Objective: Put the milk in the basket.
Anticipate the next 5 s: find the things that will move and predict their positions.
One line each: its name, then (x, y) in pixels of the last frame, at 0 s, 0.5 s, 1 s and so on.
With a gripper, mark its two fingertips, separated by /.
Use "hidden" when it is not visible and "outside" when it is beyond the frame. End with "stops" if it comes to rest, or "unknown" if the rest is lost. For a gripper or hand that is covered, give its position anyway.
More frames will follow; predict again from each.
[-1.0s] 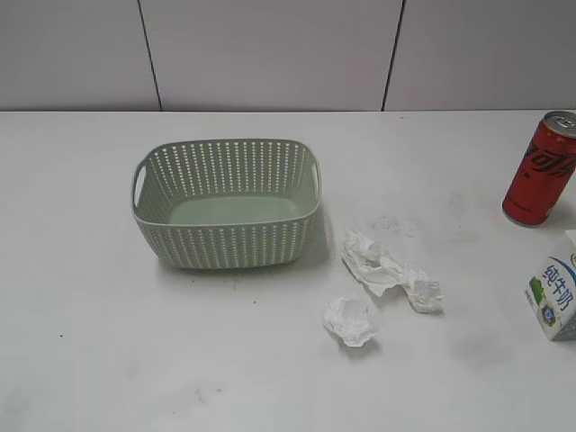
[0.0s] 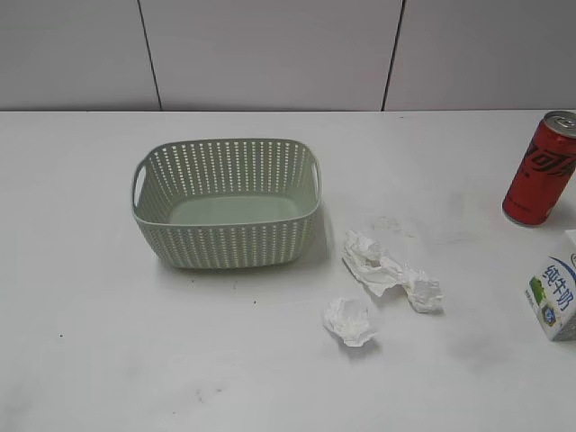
white and blue milk carton: (561, 287) (561, 287) (561, 287) (560, 288) (560, 286) (564, 260) (520, 171) (400, 128) (295, 102) (274, 155) (264, 190)
robot's right gripper: outside outside outside (565, 289)/outside (574, 290)/outside outside (546, 142)/outside (404, 50)/(436, 37) (282, 96)/(307, 79) (262, 153)/(285, 136) (253, 186)/(275, 171)

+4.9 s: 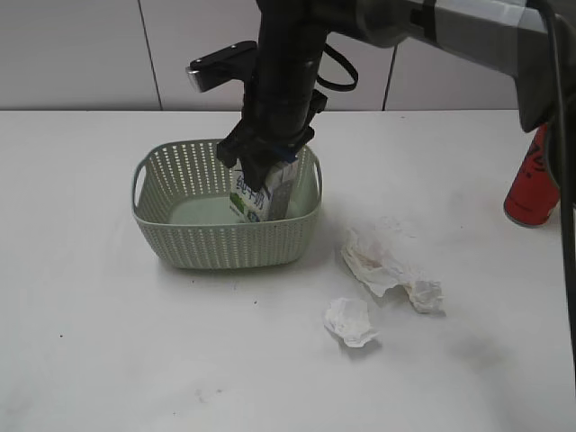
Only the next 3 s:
robot's right gripper: (254, 185)/(275, 169) (242, 189)/(279, 166) (256, 118)/(301, 98) (366, 64)/(416, 52) (574, 56)/outside outside outside

